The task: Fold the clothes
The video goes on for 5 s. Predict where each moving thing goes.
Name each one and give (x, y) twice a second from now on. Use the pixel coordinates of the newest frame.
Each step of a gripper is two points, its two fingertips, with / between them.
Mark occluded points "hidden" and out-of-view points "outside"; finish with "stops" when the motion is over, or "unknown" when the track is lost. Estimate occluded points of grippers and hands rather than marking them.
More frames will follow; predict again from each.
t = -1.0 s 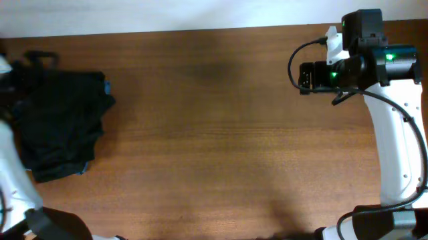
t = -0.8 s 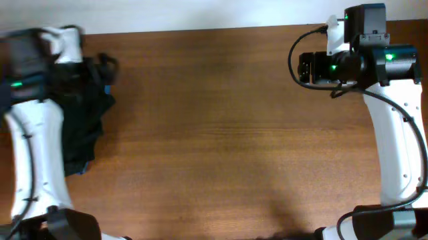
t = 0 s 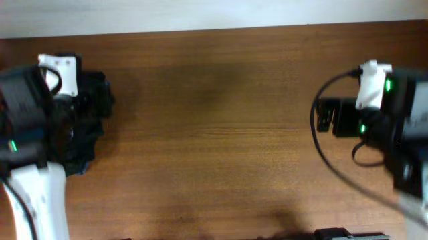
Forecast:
robot's left gripper: (67, 85)/(108, 84) (92, 151)/(131, 150) (97, 163)/(135, 162) (97, 164)/(135, 162) (97, 164)/(135, 162) (97, 164)/(135, 162) (97, 164)/(135, 162) (105, 166)/(140, 165) (81, 148)/(122, 145) (90, 144)/(134, 145) (104, 153)/(142, 155)
robot's right gripper: (317, 101)/(360, 101) (305, 157)/(342, 156) (304, 161)/(339, 160) (315, 175)/(353, 173) (309, 138)/(345, 138) (303, 144)/(337, 144) stops

